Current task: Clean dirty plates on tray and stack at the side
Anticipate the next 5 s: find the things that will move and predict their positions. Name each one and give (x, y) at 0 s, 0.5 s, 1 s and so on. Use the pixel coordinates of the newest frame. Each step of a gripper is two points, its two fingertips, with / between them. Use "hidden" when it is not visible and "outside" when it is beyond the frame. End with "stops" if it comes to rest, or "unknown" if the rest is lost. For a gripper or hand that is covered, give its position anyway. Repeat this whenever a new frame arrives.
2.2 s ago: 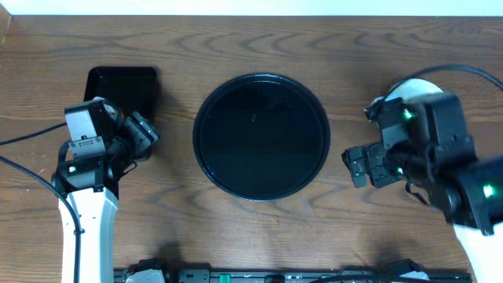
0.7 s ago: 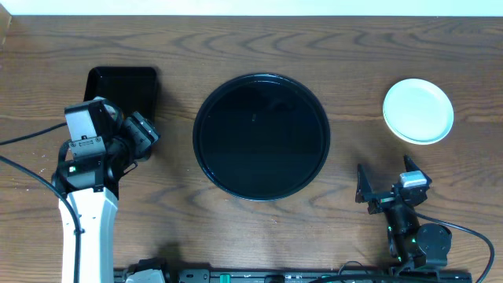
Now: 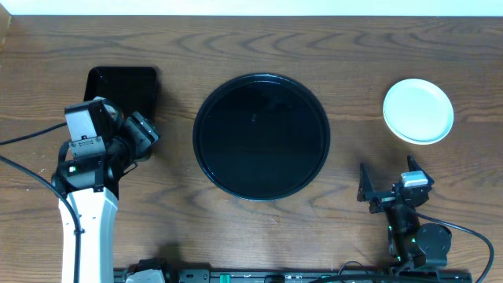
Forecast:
robot's left gripper: (127, 144)/(150, 123) (127, 144)/(150, 123) (127, 144)/(150, 124) (126, 151)/(150, 130) (127, 167)/(152, 146) (129, 187)/(155, 170) (148, 161)/(177, 156) stops

